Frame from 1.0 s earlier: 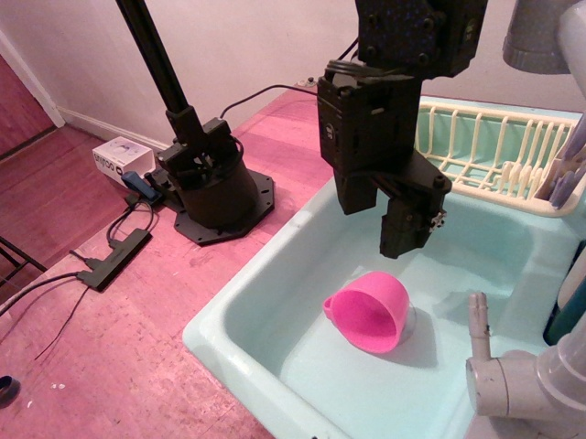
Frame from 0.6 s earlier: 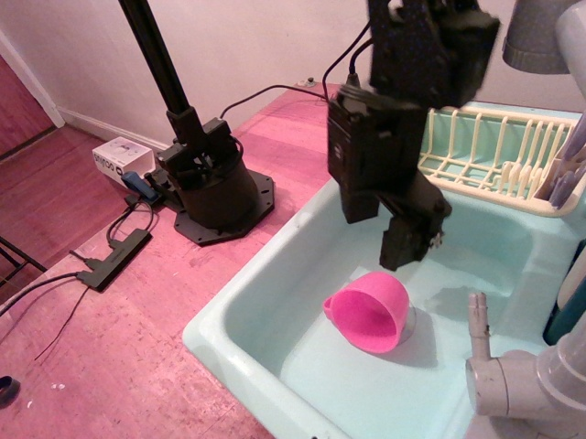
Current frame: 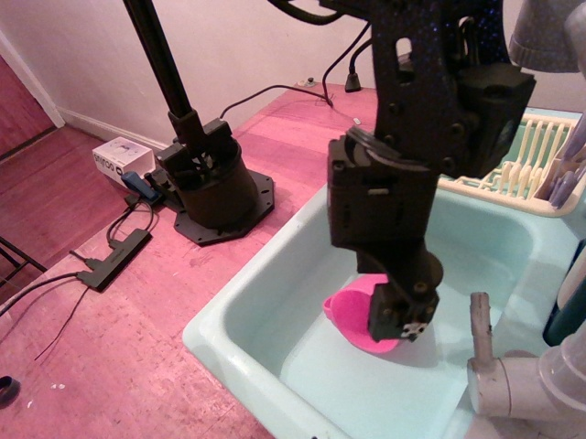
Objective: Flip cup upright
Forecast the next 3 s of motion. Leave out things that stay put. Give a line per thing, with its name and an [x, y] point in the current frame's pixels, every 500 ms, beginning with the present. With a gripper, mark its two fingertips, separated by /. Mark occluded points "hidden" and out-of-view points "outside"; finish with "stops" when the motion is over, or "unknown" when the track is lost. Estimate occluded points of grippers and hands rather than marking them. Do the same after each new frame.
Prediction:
pink plastic cup: [368, 312] [368, 312] [368, 312] [364, 314] [352, 317] [352, 322] [356, 316]
black robot gripper: [382, 337]/[372, 273] [336, 328]/[333, 270] [367, 273]/[362, 228] [392, 321]/[387, 268] [352, 293]/[353, 243] [350, 327]/[354, 273] [346, 324]/[353, 270]

